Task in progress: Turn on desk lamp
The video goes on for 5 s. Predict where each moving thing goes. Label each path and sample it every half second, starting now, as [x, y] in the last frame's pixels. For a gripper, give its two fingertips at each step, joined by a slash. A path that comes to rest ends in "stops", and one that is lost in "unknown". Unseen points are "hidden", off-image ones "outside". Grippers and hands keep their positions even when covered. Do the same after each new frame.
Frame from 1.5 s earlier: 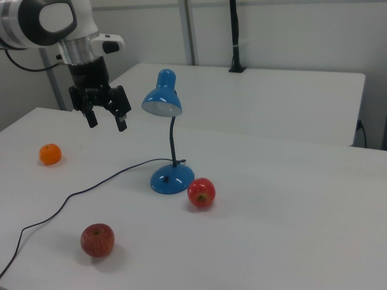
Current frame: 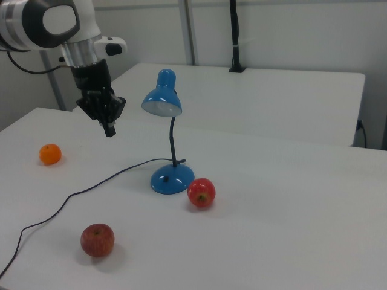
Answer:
gripper: [112, 135]/[112, 135] [121, 155]/[120, 155] [139, 173]/[139, 173] [154, 176]/[154, 176] [164, 173]/[164, 173] [166, 174]/[165, 174] [167, 176]/[167, 176] [169, 176]/[168, 176] stops

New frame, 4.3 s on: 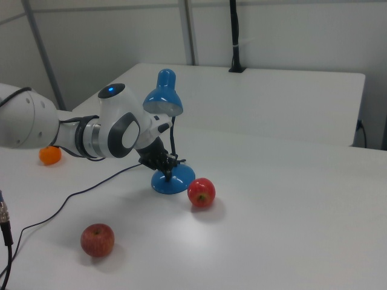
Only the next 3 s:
gripper: [170, 176]/[170, 176] [171, 175]/[171, 175] [167, 181]/[167, 181] [147, 174]/[146, 174] [114, 143]/[113, 143] [110, 132]/[98, 129] [116, 130]/[90, 126]

